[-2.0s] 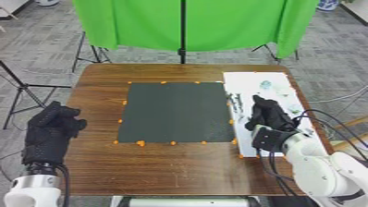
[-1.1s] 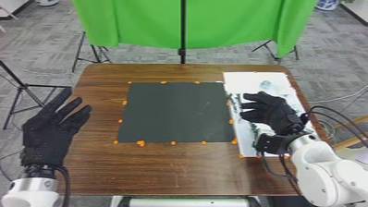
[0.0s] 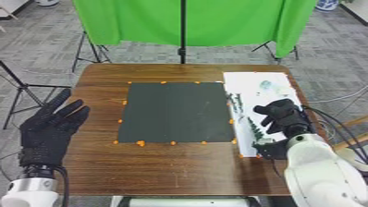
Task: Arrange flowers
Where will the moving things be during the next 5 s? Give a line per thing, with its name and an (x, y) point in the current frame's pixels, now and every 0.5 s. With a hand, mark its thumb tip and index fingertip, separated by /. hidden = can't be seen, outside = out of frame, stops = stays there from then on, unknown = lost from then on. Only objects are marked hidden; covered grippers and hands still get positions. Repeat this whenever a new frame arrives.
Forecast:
green fern leaf: (256, 135) (256, 135) (256, 135) (256, 135) (255, 134) (255, 134) (255, 133) (242, 120) (188, 101) (166, 106) (152, 118)
left hand: (68, 91)/(81, 102) (70, 91)/(82, 102) (71, 92)/(83, 103) (71, 92)/(83, 102) (71, 90)/(83, 101) (70, 88)/(81, 99) (68, 86)/(80, 98) (68, 83)/(80, 95) (70, 74)/(82, 88) (76, 56)/(89, 72) (82, 36)/(96, 53)
right hand: (255, 109)/(263, 124) (253, 126)/(268, 123) (254, 137)/(266, 130) (253, 140)/(262, 135) (251, 139)/(258, 136) (251, 138)/(257, 135) (251, 137)/(257, 133) (237, 117)/(243, 114) (180, 89)/(186, 88) (160, 94)/(166, 93) (150, 107)/(155, 105)

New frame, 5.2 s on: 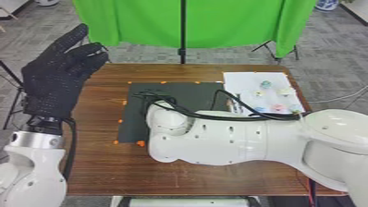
green fern leaf: (146, 123) (144, 126) (142, 129) (142, 129) (143, 129) stops
left hand: (85, 28)/(99, 46) (80, 28)/(95, 46) (76, 28)/(92, 47) (76, 32)/(92, 50) (76, 33)/(92, 51) (76, 35)/(91, 52) (72, 45)/(87, 62) (62, 62)/(76, 76) (62, 70)/(76, 84) stops
right hand: (145, 113)/(150, 110) (143, 116)/(148, 115) (140, 121)/(142, 122) (133, 130)/(127, 137) (135, 129)/(129, 138) (136, 128)/(132, 140) (167, 106)/(171, 113) (219, 81)/(229, 79) (272, 115)/(287, 113) (284, 133)/(298, 129) (290, 137)/(304, 132)

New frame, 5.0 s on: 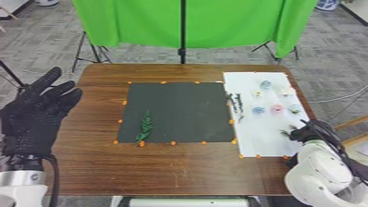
branched sprig with yellow-green tufts: (300, 136) (300, 136) (298, 136) (296, 136) (295, 134) (295, 133) (295, 132) (293, 129) (289, 121) (266, 111) (216, 105)
left hand: (59, 70)/(74, 84) (60, 70)/(74, 83) (60, 70)/(74, 83) (59, 70)/(74, 83) (59, 69)/(74, 83) (60, 69)/(74, 83) (60, 69)/(74, 82) (61, 69)/(75, 82) (61, 69)/(75, 82) (61, 68)/(76, 82) (66, 64)/(80, 78)
right hand: (290, 137)/(304, 132) (292, 135)/(305, 133) (291, 131)/(300, 130) (291, 118)/(300, 121) (293, 124)/(301, 124) (295, 129)/(302, 127) (296, 133)/(302, 130) (293, 130)/(299, 127) (291, 121)/(296, 118) (268, 108)/(274, 106) (217, 99)/(222, 98)

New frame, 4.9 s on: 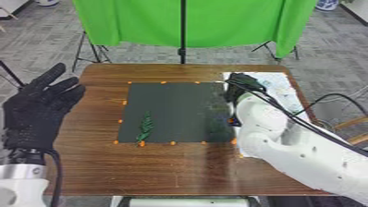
branched sprig with yellow-green tufts: (225, 103) (176, 110) (166, 117) (171, 118) (169, 121) (171, 122) (171, 122) (170, 124) stops
left hand: (63, 67)/(77, 80) (77, 54)/(90, 69) (83, 42)/(96, 59) (86, 40)/(98, 57) (83, 40)/(97, 57) (80, 43)/(93, 59) (81, 44)/(93, 60) (79, 44)/(91, 60) (76, 49)/(90, 65) (73, 57)/(86, 71) (76, 59)/(89, 72)
right hand: (227, 98)/(232, 97) (178, 105)/(183, 103) (167, 110)/(173, 109) (168, 115)/(174, 114) (162, 113)/(173, 113) (172, 108)/(186, 109) (175, 128)/(182, 126) (173, 132)/(179, 128) (172, 132)/(180, 126) (212, 102)/(222, 98) (233, 109)/(241, 103)

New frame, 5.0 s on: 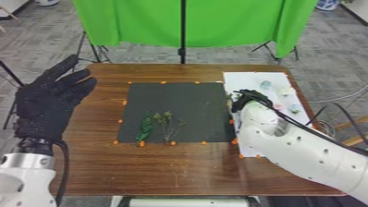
dark green forked sprig: (236, 106) (236, 106) (236, 106) (235, 106) (221, 113) (207, 120) (200, 124) stops
left hand: (76, 59)/(89, 72) (75, 56)/(89, 70) (76, 56)/(89, 70) (69, 60)/(82, 75) (66, 70)/(79, 83) (64, 79)/(76, 91) (66, 83)/(78, 95) stops
right hand: (233, 109)/(241, 103) (228, 110)/(237, 107) (233, 108)/(239, 105) (235, 108)/(240, 105) (222, 114)/(227, 111) (209, 120)/(214, 117) (203, 125)/(208, 121) (198, 122)/(205, 118) (192, 118)/(202, 113) (213, 100)/(223, 104) (218, 120)/(226, 122)

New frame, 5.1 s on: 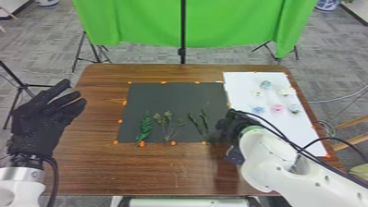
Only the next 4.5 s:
left hand: (68, 82)/(79, 94) (68, 82)/(79, 94) (67, 82)/(79, 94) (67, 83)/(79, 95) (67, 82)/(79, 94) (68, 81)/(80, 93) (68, 79)/(80, 91) (67, 67)/(79, 81) (61, 44)/(75, 59) (75, 42)/(86, 58)
right hand: (217, 126)/(225, 128) (204, 130)/(213, 130) (213, 117)/(224, 116) (239, 110)/(251, 107) (250, 112)/(259, 108) (252, 113)/(258, 108) (233, 108)/(239, 103) (181, 102)/(184, 96) (139, 102)/(141, 95) (131, 102)/(133, 95)

